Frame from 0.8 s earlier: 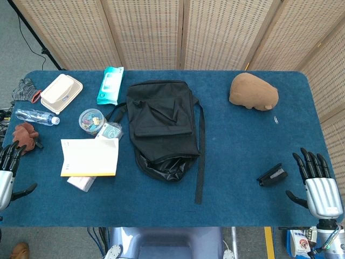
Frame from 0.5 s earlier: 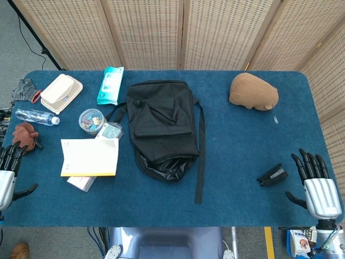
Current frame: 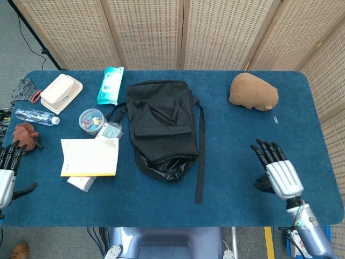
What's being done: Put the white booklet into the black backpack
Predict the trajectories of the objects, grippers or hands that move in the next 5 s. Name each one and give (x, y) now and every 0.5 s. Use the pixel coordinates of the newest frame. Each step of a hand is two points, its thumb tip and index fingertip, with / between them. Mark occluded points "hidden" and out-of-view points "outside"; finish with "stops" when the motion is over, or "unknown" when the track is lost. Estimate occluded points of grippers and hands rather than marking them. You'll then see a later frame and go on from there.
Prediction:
white booklet with yellow spine: (89, 158) (89, 158) (89, 158) (89, 158) (89, 158) (89, 158) (90, 157) (89, 151) (91, 151) (117, 168) (143, 185)
left robot hand: (37, 183)/(26, 145) (36, 182)/(24, 144) (37, 181)/(26, 143) (48, 183)/(43, 145) (78, 186)/(82, 150) (100, 181)/(107, 148) (101, 176)/(111, 152) (99, 170)/(106, 159) (100, 168)/(106, 158) (115, 188)/(123, 183) (131, 207)/(141, 206)
right robot hand: (256, 185)/(251, 146) (211, 171)/(202, 135) (197, 160)/(187, 135) (188, 151)/(181, 135) (189, 146)/(184, 134) (190, 145)/(185, 132) (190, 145)/(185, 133) (190, 145)/(185, 133) (190, 144)/(184, 132) (191, 137)/(186, 124) (191, 131)/(186, 118)

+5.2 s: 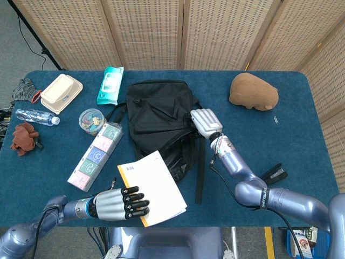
white booklet with yellow spine: (152, 189) (165, 185) (168, 171) (168, 162) (169, 158) (169, 152) (166, 144) (163, 137) (162, 137) (163, 139) (163, 140)
left robot hand: (139, 211)/(149, 212) (154, 207)/(164, 208) (161, 192)/(171, 193) (167, 183)/(177, 183) (171, 181)/(181, 182) (170, 174)/(180, 174) (167, 165)/(176, 163) (165, 158)/(173, 154) (161, 160)/(172, 154) (150, 170)/(166, 161) (128, 180)/(144, 167)
right robot hand: (190, 132)/(185, 118) (188, 134)/(182, 117) (187, 133)/(182, 115) (183, 139)/(179, 120) (181, 135)/(175, 115) (180, 139)/(173, 119) (182, 140)/(175, 120) (182, 140)/(176, 120) (181, 139)/(176, 119) (185, 137)/(180, 118) (191, 138)/(187, 119)

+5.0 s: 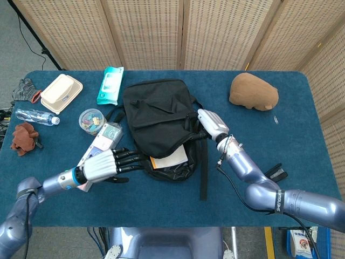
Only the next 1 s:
left robot hand: (128, 180)/(144, 167) (102, 163)/(113, 146) (85, 150)/(80, 117)
right robot hand: (191, 138)/(187, 119) (186, 162)/(181, 137) (197, 167)/(192, 128)

